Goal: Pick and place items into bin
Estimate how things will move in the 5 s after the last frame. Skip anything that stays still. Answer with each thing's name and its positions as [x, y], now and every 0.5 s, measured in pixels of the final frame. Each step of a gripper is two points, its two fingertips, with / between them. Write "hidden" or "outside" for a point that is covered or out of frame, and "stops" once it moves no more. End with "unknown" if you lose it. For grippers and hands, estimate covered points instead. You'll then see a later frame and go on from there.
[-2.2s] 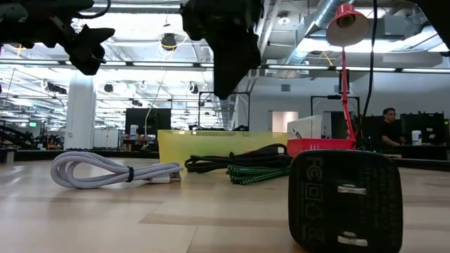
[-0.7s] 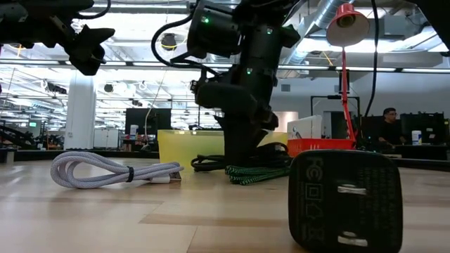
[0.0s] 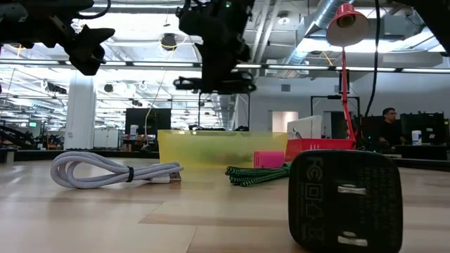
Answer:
black coiled cable: [215, 84] [218, 98] [219, 156] stops
green braided cable: [260, 174] [260, 174] [260, 174] [260, 174] [260, 174] [260, 174] [257, 172] [253, 162] [237, 118] [216, 115] [212, 152]
robot's left gripper: [113, 30]/[93, 5] [113, 30]/[93, 5] [113, 31]/[93, 6] [113, 32]/[93, 6] [113, 32]/[93, 6] [113, 32]/[93, 6] [113, 32]/[93, 6] [113, 32]/[93, 6] [114, 32]/[95, 7] [114, 33]/[94, 9] [116, 37]/[98, 14]
robot's right gripper: [206, 93]/[208, 93] [211, 104]/[214, 103] [214, 106]/[223, 105] [242, 100]/[242, 99] [251, 112]/[245, 111] [262, 151]/[255, 148] [273, 186]/[264, 180] [255, 185]/[254, 184] [216, 105]/[215, 104] [210, 99]/[210, 98] [211, 105]/[212, 103]

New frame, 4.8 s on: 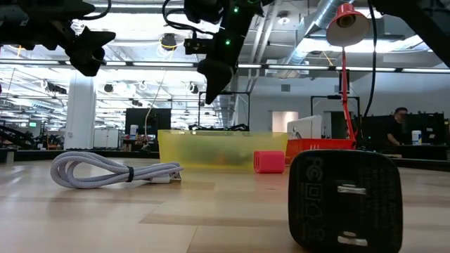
white braided cable: [116, 171] [116, 171] [116, 171] [116, 171] [116, 171] [116, 171] [116, 171] [116, 171] [116, 171] [119, 171] [139, 149]
robot's left gripper: [114, 34]/[95, 10] [118, 50]/[104, 30] [115, 55]/[98, 33] [113, 93]/[91, 75] [126, 123]/[108, 99] [152, 157]/[145, 139] [147, 168]/[143, 161] [139, 166]/[132, 155] [136, 166]/[127, 154] [140, 192]/[127, 190] [135, 193]/[134, 193]
robot's right gripper: [208, 103]/[209, 101] [251, 110]/[250, 108] [284, 91]/[281, 89] [285, 63]/[282, 62] [280, 54]/[278, 53] [293, 26]/[293, 26] [299, 24]/[300, 24] [314, 58]/[313, 56] [316, 64]/[315, 62] stops

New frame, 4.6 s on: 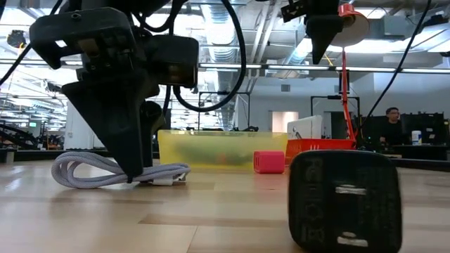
white braided cable: [120, 171] [143, 144] [167, 116] [190, 88] [199, 93] [205, 145] stops
robot's left gripper: [141, 192]/[130, 189] [137, 188]/[135, 189] [182, 98]/[181, 99] [193, 90]/[193, 91] [208, 95]/[206, 97] [205, 96]/[203, 101] [195, 97]/[192, 103] [190, 50]/[189, 52] outside outside outside
robot's right gripper: [315, 64]/[315, 62] [315, 64]/[315, 62] [316, 64]/[315, 62] [316, 64]/[316, 62] [317, 64]/[316, 62] [317, 64]/[317, 62] [318, 64]/[318, 63] [324, 73]/[322, 73] [291, 71]/[287, 73] [273, 71]/[270, 73] [279, 125]/[269, 124]

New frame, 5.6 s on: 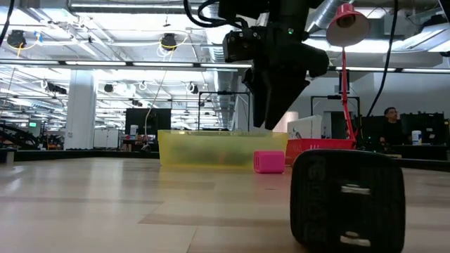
pink charger cube: [269, 162] [269, 162] [269, 162] [269, 162] [269, 162] [269, 162] [269, 162] [261, 144] [235, 97] [218, 60] [202, 26]
robot's right gripper: [268, 129]/[257, 127] [264, 129]/[254, 127] [273, 142]/[262, 138] [272, 148]/[261, 143] [276, 161]/[265, 156] [271, 164]/[262, 159] [268, 163]/[264, 160] [261, 145]/[256, 143] [234, 96]/[231, 97] [219, 58]/[217, 61] [201, 21]/[201, 26]

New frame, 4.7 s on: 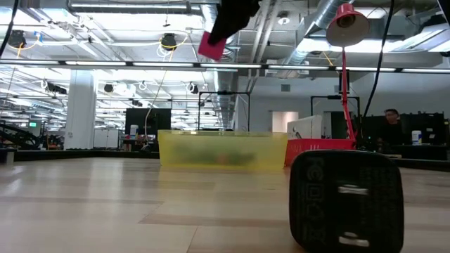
pink charger cube: [212, 46] [196, 13] hidden hidden hidden hidden [194, 0] [198, 0] stops
robot's left gripper: outside outside outside outside outside outside outside outside outside outside/[190, 8] outside/[193, 6]
robot's right gripper: [212, 44]/[210, 47] [192, 5]/[192, 11] outside outside outside outside outside outside stops

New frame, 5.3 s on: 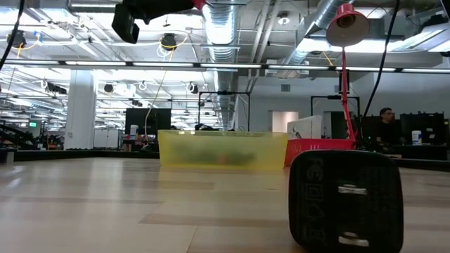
pink charger cube: [198, 0] [198, 0] [196, 3] [199, 14] [203, 47] [200, 63] [209, 92] [205, 116] [202, 122] hidden hidden
robot's left gripper: outside/[193, 5] outside/[194, 2] outside/[193, 4] [199, 3]/[196, 19] [201, 40]/[200, 50] [193, 54]/[194, 60] [210, 90]/[210, 96] [202, 112]/[200, 117] [202, 114]/[199, 121] [200, 110]/[198, 118] [192, 57]/[193, 62]
robot's right gripper: outside outside outside/[199, 4] [242, 21]/[238, 33] [274, 35]/[266, 44] [283, 38]/[272, 46] [280, 41]/[272, 50] [279, 43]/[271, 52] [278, 42]/[271, 52] [279, 44]/[274, 54] [280, 33]/[272, 57]

